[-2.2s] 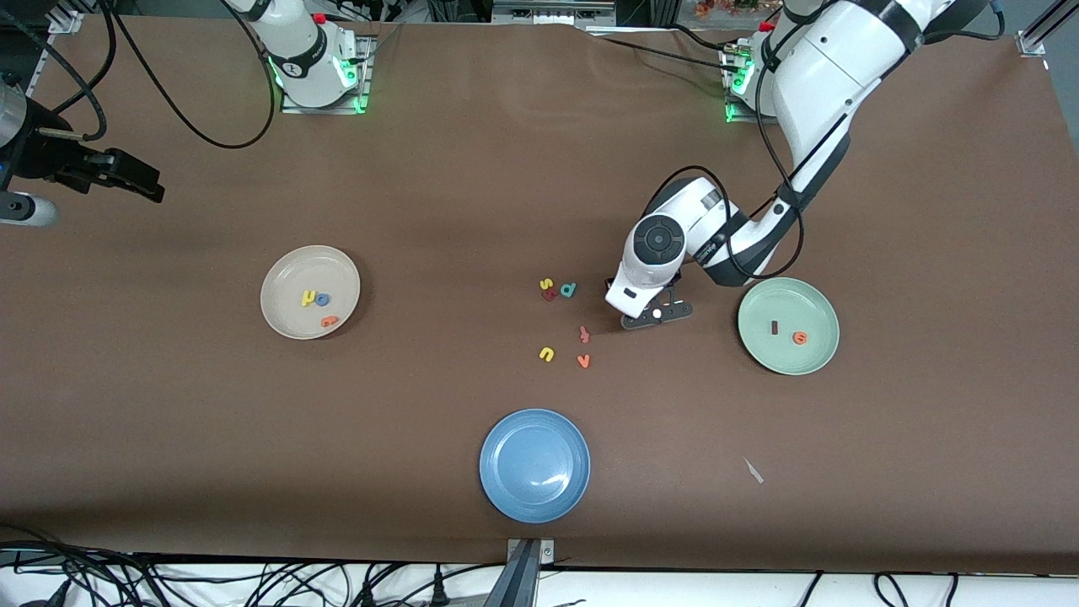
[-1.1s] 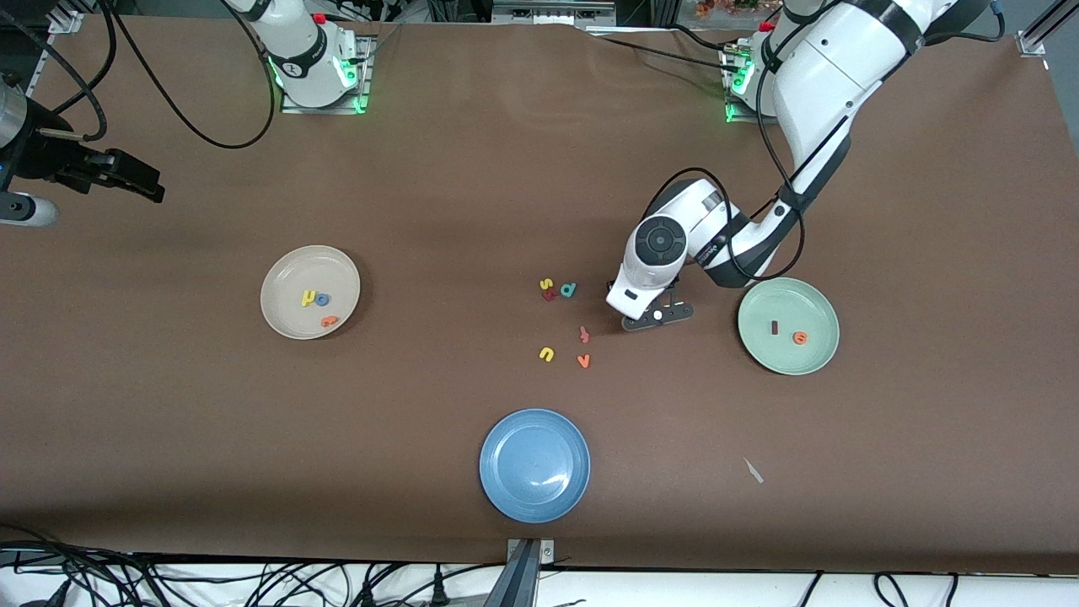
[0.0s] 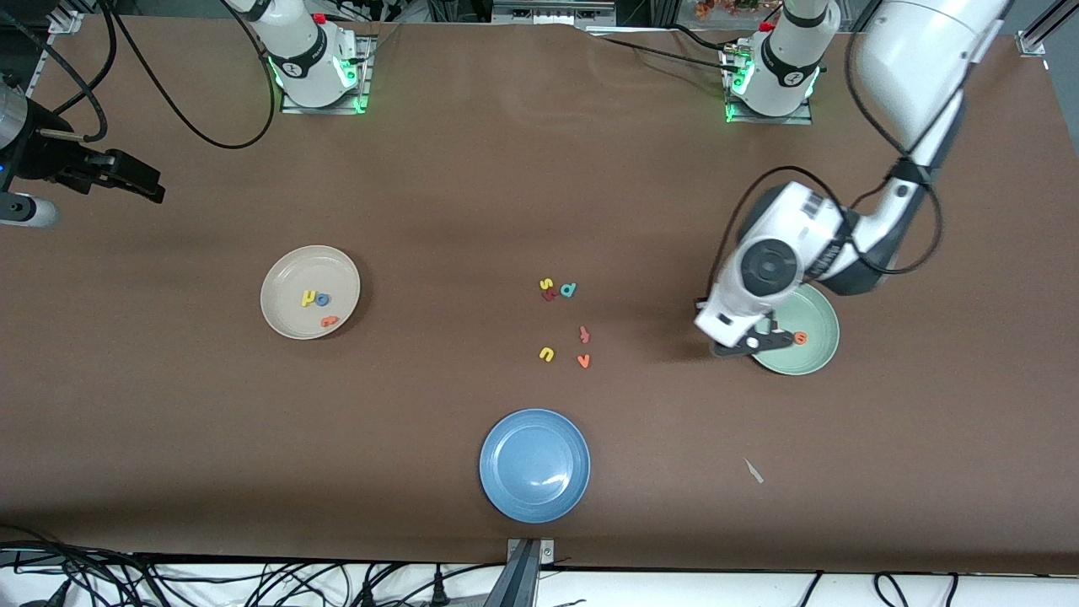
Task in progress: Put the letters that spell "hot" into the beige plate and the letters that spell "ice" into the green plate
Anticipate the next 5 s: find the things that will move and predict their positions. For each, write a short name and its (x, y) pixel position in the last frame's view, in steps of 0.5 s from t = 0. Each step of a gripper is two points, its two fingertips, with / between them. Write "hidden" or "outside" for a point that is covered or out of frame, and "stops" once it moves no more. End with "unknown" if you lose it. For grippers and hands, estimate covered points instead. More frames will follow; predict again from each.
robot's left gripper: (726, 309)/(738, 307) (782, 326)/(799, 325) (766, 334)/(816, 330) (787, 339)/(839, 337) (828, 325)/(877, 338) (837, 286)/(876, 310) (827, 281)/(863, 309) (831, 280)/(865, 307) (835, 287)/(855, 304) (834, 294)/(851, 308) (839, 300)/(849, 308)

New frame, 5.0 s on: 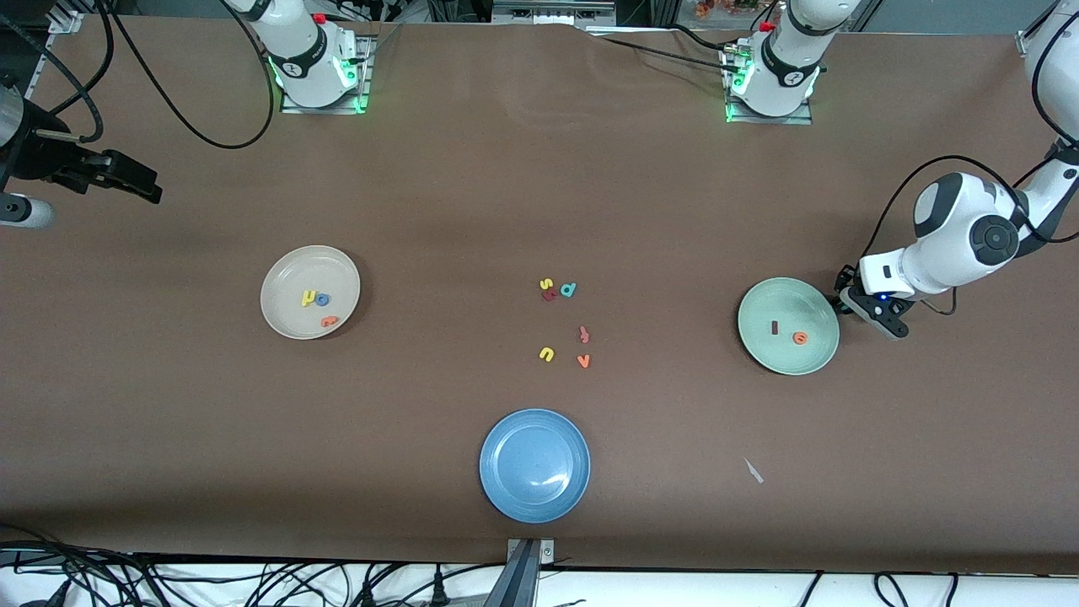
teal letter c: (840, 302) (846, 305) hidden hidden (752, 319) stops
robot's left gripper: (839, 300)/(849, 308) (855, 307)/(865, 315) (851, 317)/(863, 325) (793, 311)/(810, 318) (791, 310)/(835, 327) (790, 330)/(839, 347) (795, 340)/(852, 349) (871, 306)/(942, 306) (888, 242)/(958, 243) (878, 240)/(947, 242) (878, 239)/(947, 242)

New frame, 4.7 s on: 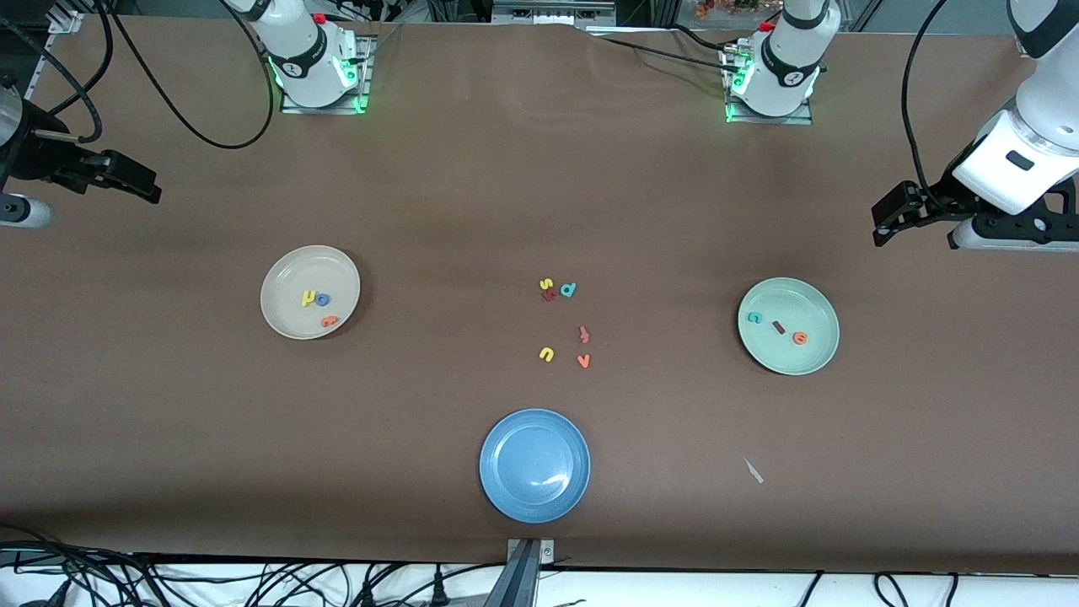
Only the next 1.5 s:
robot's left gripper: (878, 240)/(947, 242) (877, 236)/(945, 238) (869, 219)/(937, 221) (857, 220)/(924, 223)

